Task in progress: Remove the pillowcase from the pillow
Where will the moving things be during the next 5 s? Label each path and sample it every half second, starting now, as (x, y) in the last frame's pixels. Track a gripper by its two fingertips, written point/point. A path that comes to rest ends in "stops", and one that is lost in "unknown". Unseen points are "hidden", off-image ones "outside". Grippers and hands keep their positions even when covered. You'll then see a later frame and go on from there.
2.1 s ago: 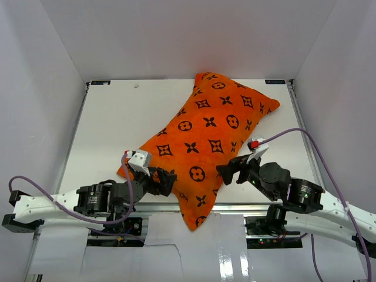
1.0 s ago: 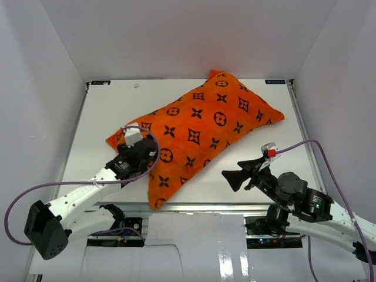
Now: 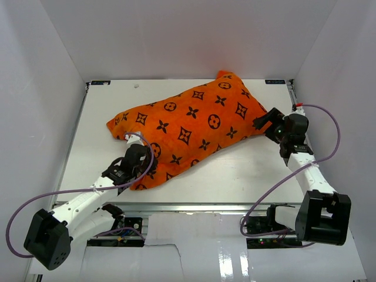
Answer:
orange patterned pillowcase: (187, 127) (187, 127) (191, 127) (215, 128) (231, 134) (222, 141) (224, 140) (224, 140) (221, 139) (222, 138) (218, 131)
robot's left gripper: (151, 162)/(156, 161) (154, 160)/(154, 160) (159, 159)/(159, 159) (182, 145)/(182, 145) (169, 126)/(178, 123) (141, 123)/(159, 120) (143, 145)/(159, 141) (157, 137)/(157, 137) (130, 95)/(138, 91) (147, 134)/(163, 131) (155, 152)/(168, 150)
robot's right gripper: (253, 120)/(265, 129) (249, 119)/(257, 128) (245, 126)/(245, 127) (271, 93)/(271, 93) (260, 83)/(262, 84) (237, 79)/(252, 81) (208, 122)/(223, 117) (207, 139)/(222, 132) (207, 138)/(222, 132) (200, 146)/(214, 138) (173, 122)/(187, 115)

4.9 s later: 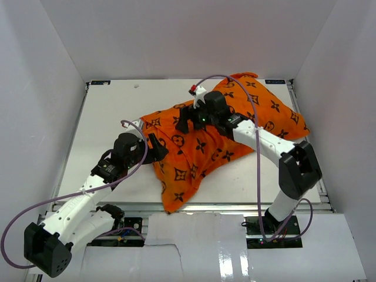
orange patterned pillowcase: (219, 132) (216, 131) (216, 130) (216, 130) (216, 127) (216, 127) (216, 127) (216, 127) (216, 127) (212, 130) (210, 130)
robot's left gripper: (153, 152)/(167, 150) (158, 154)/(171, 152) (163, 153)/(163, 153) (160, 153)/(160, 153) (147, 144)/(147, 144) (140, 139)/(151, 136) (177, 140)/(193, 139) (183, 143)/(198, 142) (185, 145)/(185, 145) (160, 158)/(160, 158) (162, 162)/(162, 162)
robot's right gripper: (176, 127)/(190, 120) (179, 131)/(194, 124) (179, 161)/(194, 150) (180, 162)/(195, 152) (209, 137)/(209, 137) (204, 141)/(204, 141) (202, 143)/(202, 143) (205, 144)/(205, 144) (207, 143)/(207, 143) (208, 143)/(208, 143) (184, 151)/(190, 145)

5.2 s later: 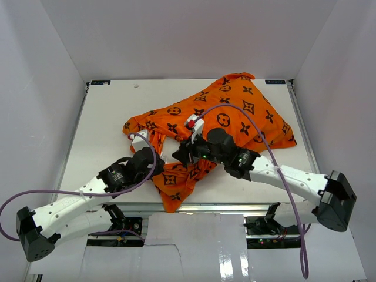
orange patterned pillowcase: (210, 130) (212, 124) (208, 120) (207, 120) (207, 119) (209, 117) (212, 114) (214, 117) (216, 122) stops
white pillow: (213, 127) (215, 122) (211, 119) (210, 119) (210, 118) (212, 116) (215, 113) (216, 115) (219, 121) stops
robot's left gripper: (163, 162)/(163, 162) (162, 153)/(162, 153) (162, 170)/(162, 170) (163, 170)/(163, 170) (163, 170)/(163, 170) (160, 166)/(160, 166) (169, 164)/(169, 164) (165, 161)/(165, 161) (165, 159)/(178, 157) (168, 153)/(175, 152) (157, 146)/(157, 146)
robot's right gripper: (172, 154)/(178, 148) (182, 141)/(188, 140) (186, 131)/(191, 130) (174, 144)/(184, 136) (173, 155)/(184, 146) (174, 145)/(174, 145) (186, 118)/(186, 118) (191, 132)/(191, 132) (195, 139)/(195, 139) (196, 141)/(196, 141) (201, 141)/(201, 141)

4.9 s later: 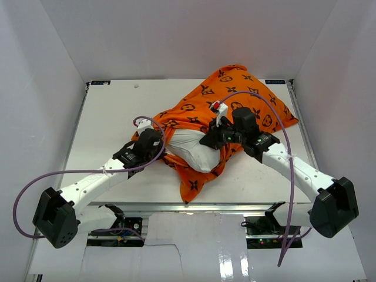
orange patterned pillowcase: (216, 123) (219, 116) (219, 113) (217, 110) (217, 114) (224, 125) (223, 119) (223, 118) (224, 117) (224, 115) (226, 114)
robot's left gripper: (162, 149)/(162, 149) (149, 137)/(149, 137) (150, 126)/(150, 126) (149, 117)/(149, 117) (145, 117)/(145, 117) (137, 119)/(147, 111) (161, 135)/(170, 128) (165, 142)/(175, 132) (172, 139)/(172, 139) (173, 135)/(173, 135) (172, 130)/(172, 130)
robot's right gripper: (200, 141)/(200, 141) (207, 140)/(207, 140) (213, 140)/(213, 140) (219, 140)/(219, 140) (220, 143)/(220, 143) (208, 140)/(208, 140) (187, 128)/(187, 128) (184, 130)/(184, 130) (178, 141)/(187, 136) (194, 157)/(205, 149) (198, 169)/(209, 163)

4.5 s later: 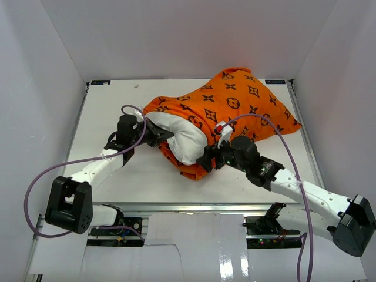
orange patterned pillowcase: (224, 115) (226, 114) (228, 112) (227, 110) (224, 116) (223, 117) (223, 118) (225, 118) (231, 124) (230, 131) (228, 129)
white pillow: (217, 118) (217, 116) (216, 114) (216, 115) (212, 125) (211, 126) (211, 126) (208, 124) (201, 129) (193, 134) (193, 134)
robot's left gripper: (173, 134)/(173, 134) (172, 130)/(172, 130) (174, 127)/(174, 127) (174, 131)/(174, 131) (172, 148)/(172, 148) (172, 150)/(172, 150) (169, 149)/(169, 149) (167, 148)/(167, 148) (161, 144)/(161, 144) (149, 142)/(149, 142) (153, 142)/(153, 142)
robot's right gripper: (196, 160)/(207, 152) (198, 168)/(209, 162) (214, 155)/(214, 155) (223, 146)/(228, 147) (217, 133)/(231, 128) (158, 115)/(168, 101) (162, 125)/(166, 120) (170, 109)/(174, 107) (191, 98)/(191, 98) (195, 100)/(205, 100) (201, 90)/(216, 84)

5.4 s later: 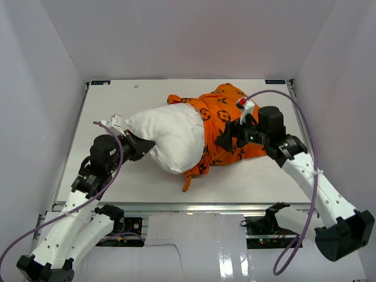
orange patterned pillowcase: (229, 127) (234, 124) (242, 122) (242, 122) (235, 120) (233, 121) (234, 126) (235, 132) (229, 135) (230, 128) (233, 127)
white pillow: (193, 133) (197, 131) (204, 121) (202, 126) (195, 135) (191, 138) (183, 125) (175, 122) (168, 135) (174, 137) (178, 131)
robot's left gripper: (154, 142)/(154, 142) (159, 142)/(159, 142) (164, 125)/(164, 125) (164, 124)/(164, 124) (161, 146)/(161, 146) (154, 150)/(154, 150) (153, 127)/(153, 127) (128, 121)/(128, 121) (127, 136)/(127, 136) (136, 143)/(136, 143) (143, 136)/(143, 136)
robot's right gripper: (215, 141)/(227, 134) (201, 174)/(211, 166) (228, 153)/(228, 153) (244, 146)/(244, 146) (239, 123)/(250, 123) (220, 108)/(230, 106) (230, 98)/(230, 98) (243, 102)/(243, 102) (234, 98)/(246, 101) (236, 144)/(248, 145) (229, 149)/(238, 148)

